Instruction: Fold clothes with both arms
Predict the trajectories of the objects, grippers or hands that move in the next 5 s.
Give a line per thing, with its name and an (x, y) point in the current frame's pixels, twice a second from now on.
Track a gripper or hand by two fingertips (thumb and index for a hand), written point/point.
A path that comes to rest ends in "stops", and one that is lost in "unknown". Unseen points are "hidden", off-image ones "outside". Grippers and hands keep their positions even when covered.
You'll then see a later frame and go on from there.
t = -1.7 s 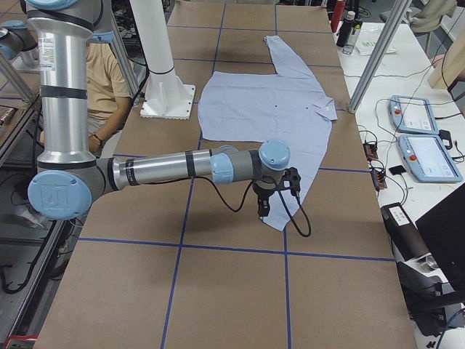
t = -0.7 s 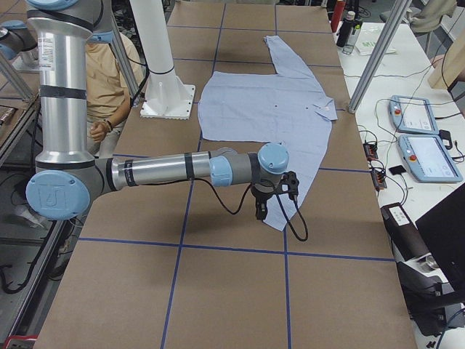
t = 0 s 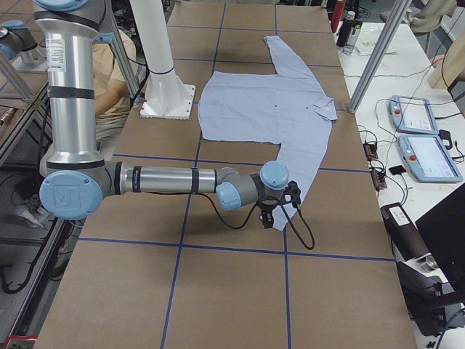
light blue shirt: (273, 117) (273, 117) (273, 117) (273, 117) (273, 117) (273, 117) (273, 116) (273, 116) (272, 112) (272, 108) (271, 105)
hand on the left: outside outside outside (54, 128)/(50, 136) outside outside outside outside outside outside (80, 44)/(87, 43)
hand on the right: outside outside outside (52, 124)/(48, 129) (56, 114)/(51, 119) (60, 104)/(55, 109) stops
robot's right gripper: (261, 199)/(265, 221) (268, 200)/(267, 221) (270, 200)/(266, 218) (270, 206)/(265, 221) (270, 209)/(265, 223) (269, 211)/(264, 223) (267, 216)/(266, 218) (270, 205)/(270, 205) (284, 160)/(284, 160) (297, 117)/(297, 117) (299, 89)/(299, 89)

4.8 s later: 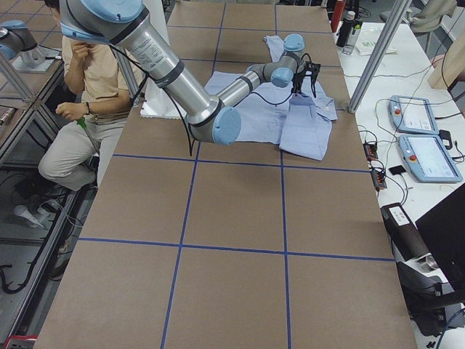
hand on the left: (80, 44)/(88, 43) (79, 43)/(86, 43) (78, 43)/(85, 43) (77, 43)/(84, 44) (77, 43)/(84, 44) (77, 43)/(85, 44) (77, 43)/(85, 44) (78, 44)/(86, 44) (77, 43)/(81, 42) (76, 41)/(76, 39) (75, 40)/(71, 36)
robot's left gripper: outside outside outside outside outside outside (275, 4)/(271, 9) (277, 18)/(277, 23) (275, 23)/(276, 27) (271, 27)/(272, 30) (267, 31)/(270, 34)
robot's right gripper: (299, 98)/(299, 98) (296, 80)/(296, 80) (293, 77)/(293, 77) (292, 75)/(292, 75) (292, 73)/(291, 74) (293, 54)/(287, 66) (284, 57)/(277, 68) (279, 68)/(272, 80) (278, 70)/(269, 85) (278, 72)/(268, 87) (277, 75)/(268, 90)

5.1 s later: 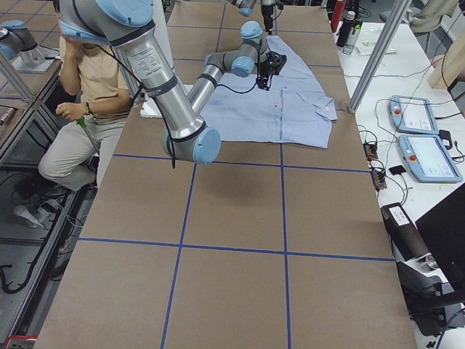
hand on the left: (75, 40)/(70, 35) (76, 40)/(71, 35) (77, 41)/(72, 36) (79, 42)/(74, 36) (81, 42)/(76, 36) (82, 44)/(81, 40) (83, 46)/(87, 44) stops
robot's left gripper: (267, 32)/(270, 35) (267, 35)/(270, 37) (267, 37)/(269, 39) (267, 39)/(267, 39) (273, 35)/(273, 35) (289, 41)/(289, 41) (287, 73)/(287, 74) (281, 87)/(281, 87) (275, 94)/(275, 94) (273, 99)/(276, 100) (271, 95)/(277, 97)
robot's right gripper: (277, 76)/(268, 90) (277, 76)/(268, 91) (277, 77)/(268, 91) (278, 76)/(269, 90) (285, 78)/(275, 93) (291, 93)/(281, 108) (289, 111)/(278, 126) (287, 119)/(277, 134) (287, 121)/(277, 135) (287, 121)/(276, 135) (282, 121)/(270, 136)

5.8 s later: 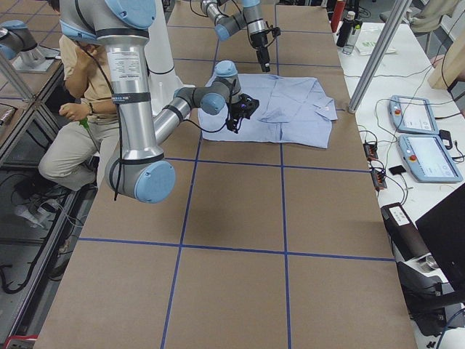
robot's left gripper: (265, 71)/(268, 71) (267, 61)/(269, 61) (267, 61)/(269, 62) (267, 61)/(269, 62) (267, 62)/(270, 62) (267, 62)/(269, 62) (267, 62)/(270, 62) (256, 63)/(259, 65) (230, 65)/(233, 69) (220, 67)/(224, 72) (216, 69)/(219, 74)
robot's right gripper: (246, 120)/(235, 133) (219, 122)/(207, 133) (209, 127)/(197, 138) (208, 131)/(197, 140) (208, 133)/(198, 141) (207, 136)/(200, 141) (204, 138)/(204, 138) (206, 135)/(206, 135) stops

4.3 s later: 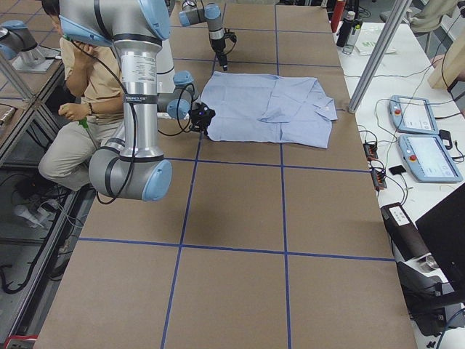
light blue shirt: (267, 109) (267, 109) (267, 109) (267, 109) (267, 109) (266, 107) (264, 105) (269, 105) (276, 107) (283, 108) (287, 108)
hand on the left: (87, 47)/(96, 44) (84, 45)/(91, 43) (83, 45)/(90, 43) (84, 46)/(91, 43) (84, 46)/(91, 44) (85, 46)/(92, 44) (86, 46)/(93, 44) (85, 64)/(89, 64) (83, 91)/(83, 96) (81, 114)/(77, 123) (81, 113)/(77, 122)
robot's left gripper: (223, 66)/(227, 71) (217, 68)/(220, 73) (216, 70)/(218, 74) (216, 72)/(218, 75) (216, 73)/(216, 73) (215, 68)/(215, 68) (210, 62)/(210, 62) (222, 56)/(222, 56) (248, 48)/(249, 48) (267, 49)/(267, 49) (285, 48)/(286, 48)
robot's right gripper: (206, 135)/(206, 135) (206, 134)/(206, 135) (207, 134)/(206, 134) (206, 134)/(206, 134) (206, 134)/(206, 134) (206, 130)/(206, 131) (205, 124)/(204, 125) (215, 119)/(215, 119) (237, 108)/(237, 108) (257, 108)/(257, 108) (278, 112)/(278, 112)

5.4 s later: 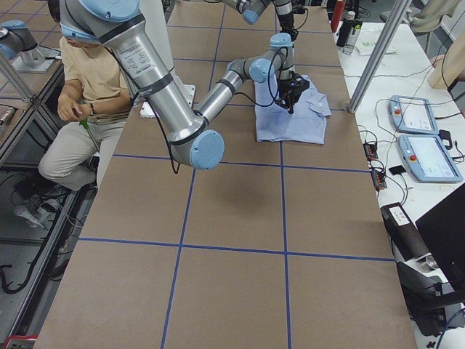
robot's left gripper: (292, 48)/(292, 48) (301, 55)/(301, 55) (305, 61)/(305, 61) (310, 65)/(310, 65) (309, 63)/(313, 64) (303, 58)/(307, 58) stops
robot's right gripper: (291, 114)/(291, 114) (302, 122)/(301, 123) (305, 129)/(305, 129) (310, 131)/(309, 131) (315, 122)/(308, 127) (285, 125)/(277, 132) (264, 129)/(254, 138) (263, 130)/(254, 138) (262, 129)/(254, 136) (257, 132)/(257, 132) (257, 130)/(257, 130)

